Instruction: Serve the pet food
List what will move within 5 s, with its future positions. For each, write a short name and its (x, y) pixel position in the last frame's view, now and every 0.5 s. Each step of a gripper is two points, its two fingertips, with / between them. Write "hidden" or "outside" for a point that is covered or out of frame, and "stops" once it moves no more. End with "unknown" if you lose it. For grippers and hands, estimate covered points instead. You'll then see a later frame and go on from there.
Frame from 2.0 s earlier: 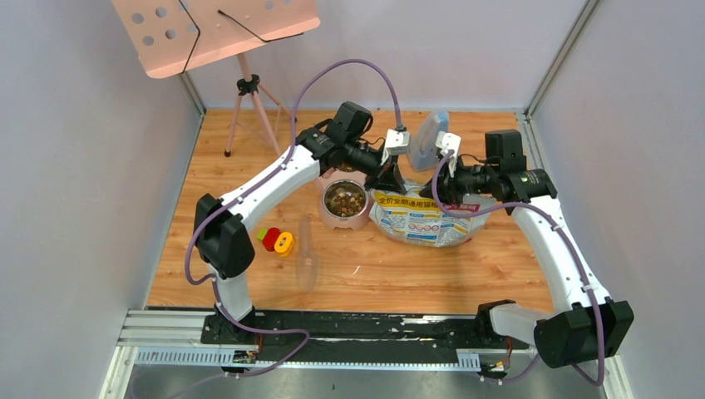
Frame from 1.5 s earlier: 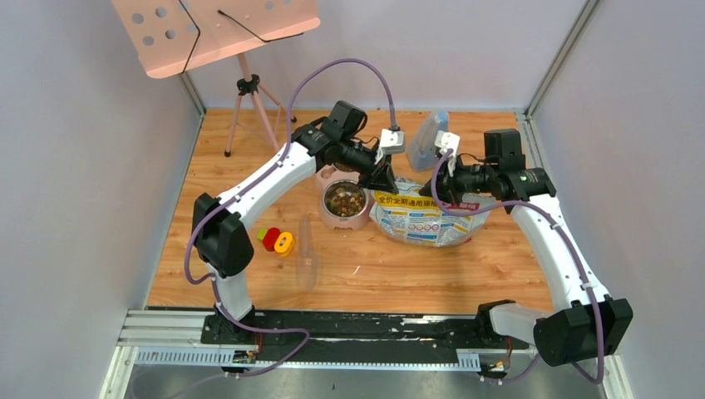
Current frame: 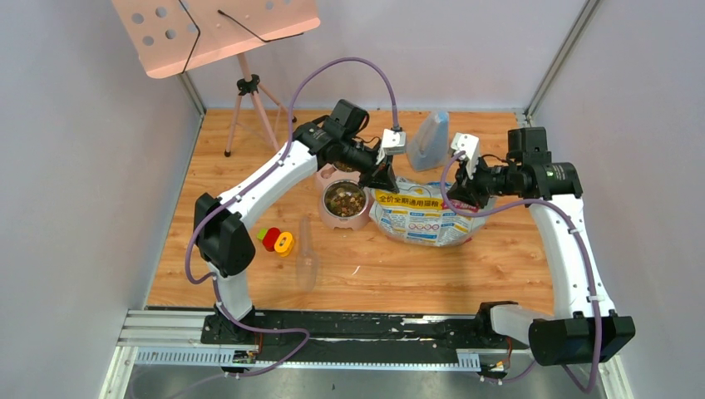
robot's left gripper: (397, 190)/(397, 190) (425, 188)/(423, 196) (435, 196)/(435, 196) (435, 192)/(434, 199) (415, 188)/(415, 188) stops
robot's right gripper: (447, 195)/(447, 194) (445, 196)/(446, 195) (437, 195)/(440, 185) (433, 187)/(433, 187) (435, 192)/(437, 185) (447, 192)/(447, 191) (463, 192)/(464, 192) (478, 193)/(478, 192) (488, 191)/(488, 190) (488, 196)/(491, 189) (442, 193)/(446, 181)

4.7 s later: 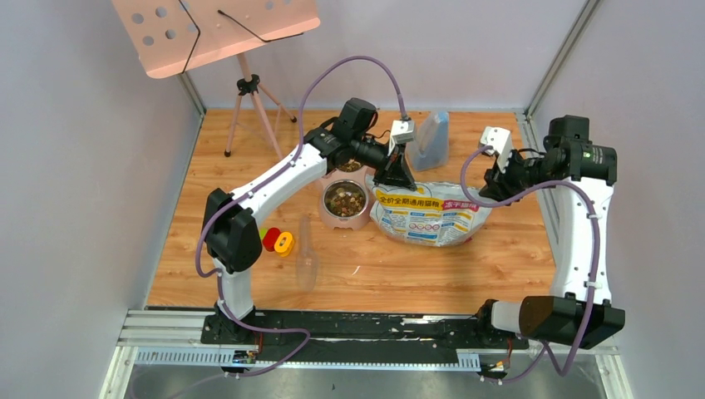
robot's left gripper: (415, 187)/(415, 187) (412, 182)/(411, 189) (387, 184)/(387, 184) (389, 184)/(389, 184) (395, 180)/(395, 180) (392, 180)/(392, 181) (388, 180)/(388, 180) (380, 175)/(379, 176) (376, 175)/(376, 175) (376, 175)/(376, 175) (374, 178)/(373, 180)
robot's right gripper: (479, 193)/(484, 181) (430, 188)/(433, 178) (417, 194)/(419, 187) (413, 186)/(413, 186) (406, 187)/(407, 183) (402, 184)/(403, 184) (393, 184)/(394, 181) (391, 182)/(391, 182) (388, 180)/(390, 177) (384, 182)/(384, 181) (391, 188)/(393, 181)

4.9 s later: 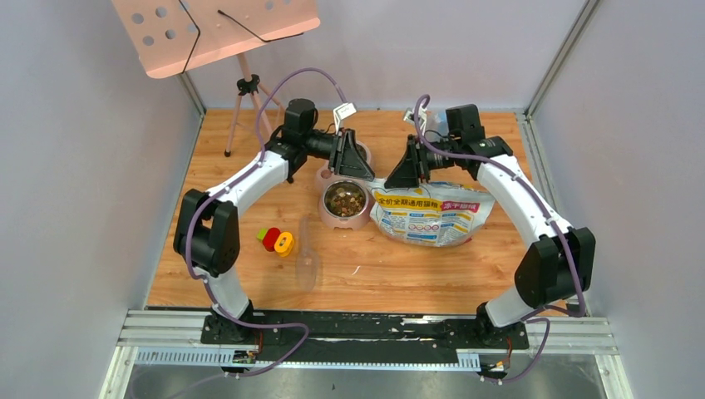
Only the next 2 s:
robot's right gripper: (385, 184)/(387, 180) (420, 189)/(422, 184) (431, 190)/(434, 184) (445, 191)/(448, 186) (474, 198)/(477, 193)

